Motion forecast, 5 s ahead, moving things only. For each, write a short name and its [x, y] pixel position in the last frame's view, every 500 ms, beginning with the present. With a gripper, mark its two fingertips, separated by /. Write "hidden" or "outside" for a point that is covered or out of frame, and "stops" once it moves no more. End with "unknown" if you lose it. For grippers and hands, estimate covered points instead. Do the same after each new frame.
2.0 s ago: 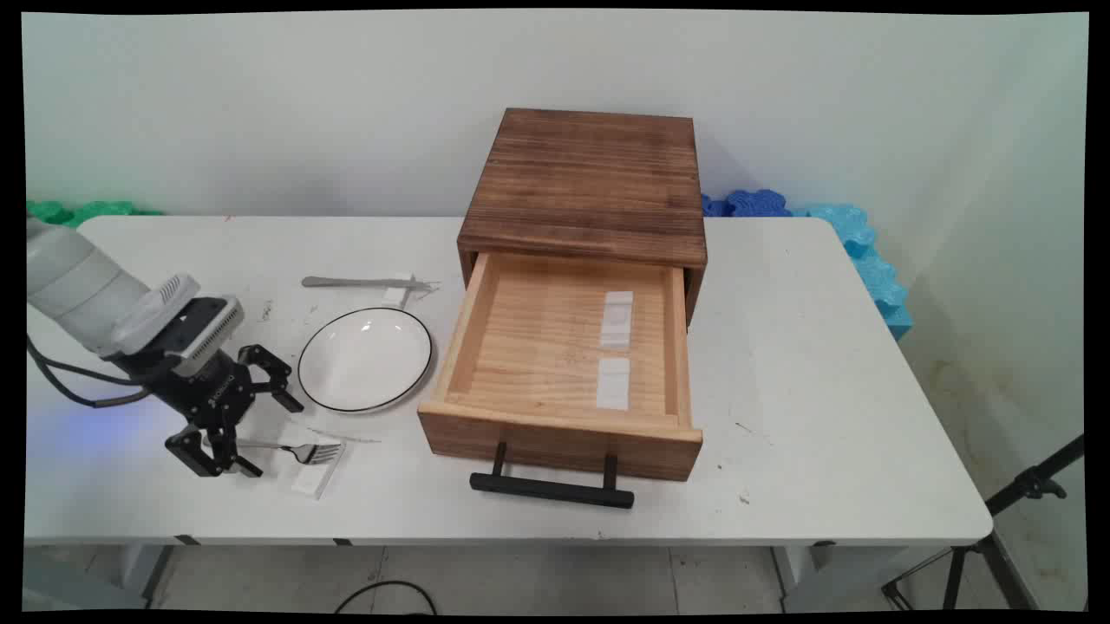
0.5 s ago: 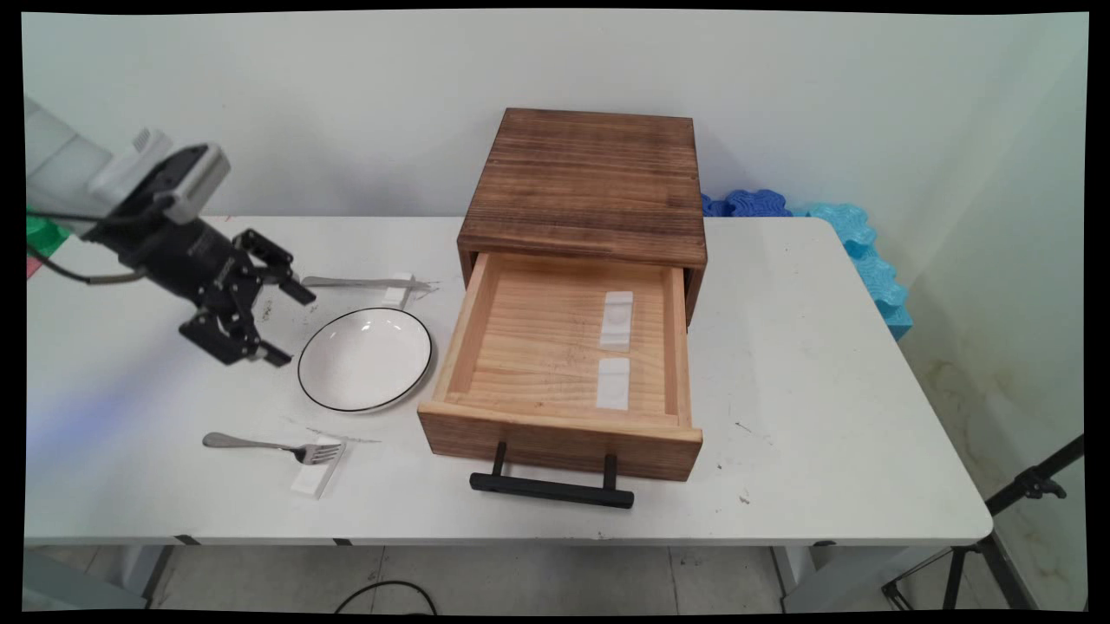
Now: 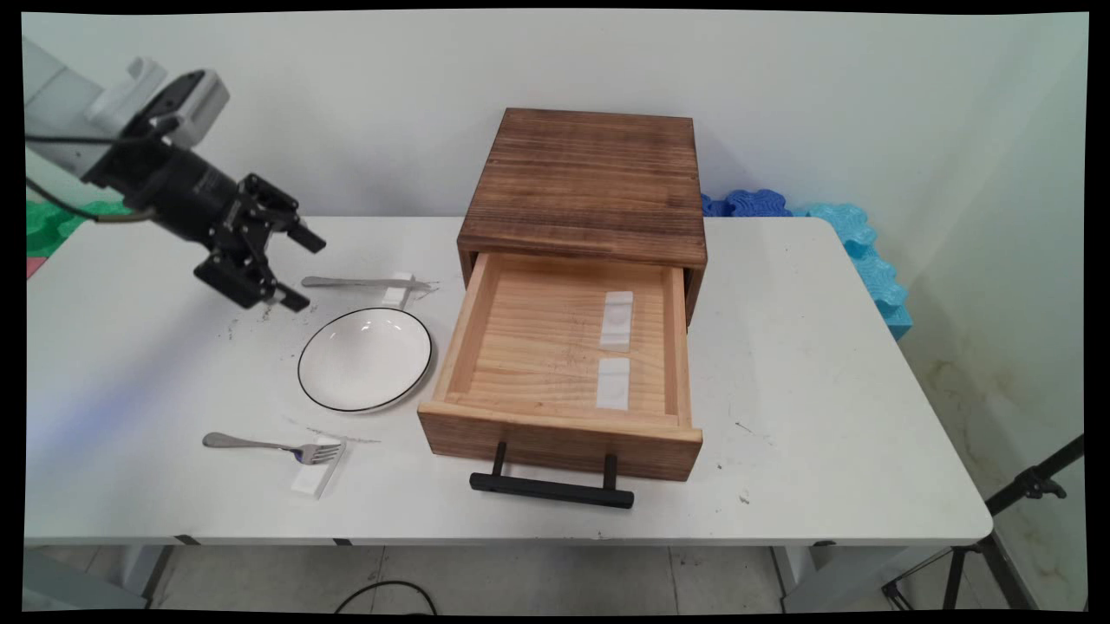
black robot gripper: [323, 246]/[305, 305] [327, 210]/[318, 266] [329, 190]/[323, 245] [336, 184]/[331, 236] [345, 191]/[340, 243] [353, 210]/[345, 261] [359, 232]/[349, 281] [368, 245]/[356, 292] [378, 249]/[365, 296] [382, 263]/[374, 289] [381, 270]/[376, 281]

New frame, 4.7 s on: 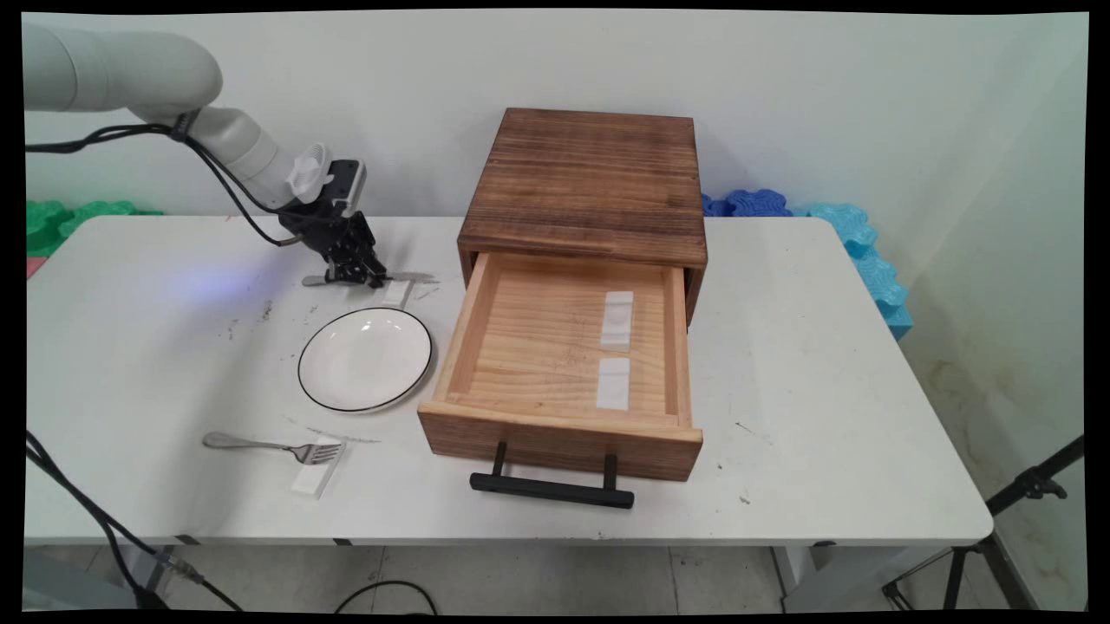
silver table knife: [368, 277] [364, 272] [360, 266] [365, 257] [372, 247] [381, 238] [429, 239] [477, 242] [527, 251] [567, 264] [586, 281]
black robot gripper: [383, 272]/[378, 284] [379, 267]/[374, 279] [375, 262]/[370, 273] [381, 253]/[376, 264] [389, 243]/[383, 255] [399, 234]/[393, 246] [445, 236]/[440, 248] [492, 238]/[487, 250] [541, 248]/[536, 260] [580, 262]/[575, 274] [600, 277]/[595, 289]

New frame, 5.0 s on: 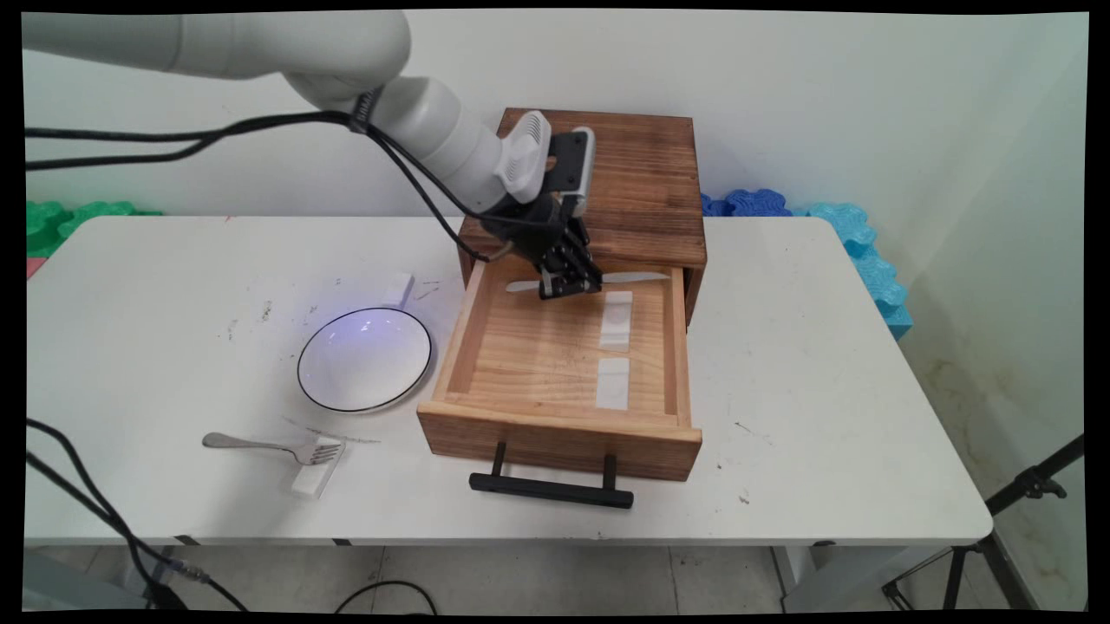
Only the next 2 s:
silver table knife: [586, 281] [589, 294] [587, 303] [584, 312] [581, 320]
black robot gripper: [600, 277]/[595, 289] [603, 290]/[598, 302] [601, 300]/[596, 312] [598, 309]/[593, 321] [595, 316]/[592, 328]

